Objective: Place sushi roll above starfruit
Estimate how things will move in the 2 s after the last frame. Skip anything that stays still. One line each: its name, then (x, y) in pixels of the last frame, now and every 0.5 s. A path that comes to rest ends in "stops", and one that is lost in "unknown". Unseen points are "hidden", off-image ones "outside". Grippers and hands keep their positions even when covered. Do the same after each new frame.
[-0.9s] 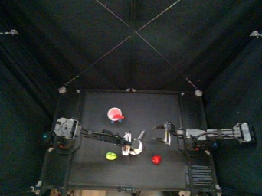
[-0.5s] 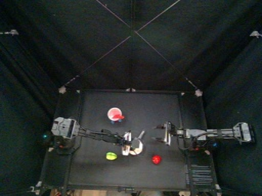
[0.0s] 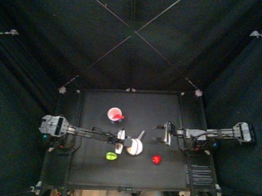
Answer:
white sushi roll: (129, 144) (123, 143) (117, 138) (115, 136) (115, 135)
robot's left gripper: (127, 143) (117, 140) (113, 137) stops

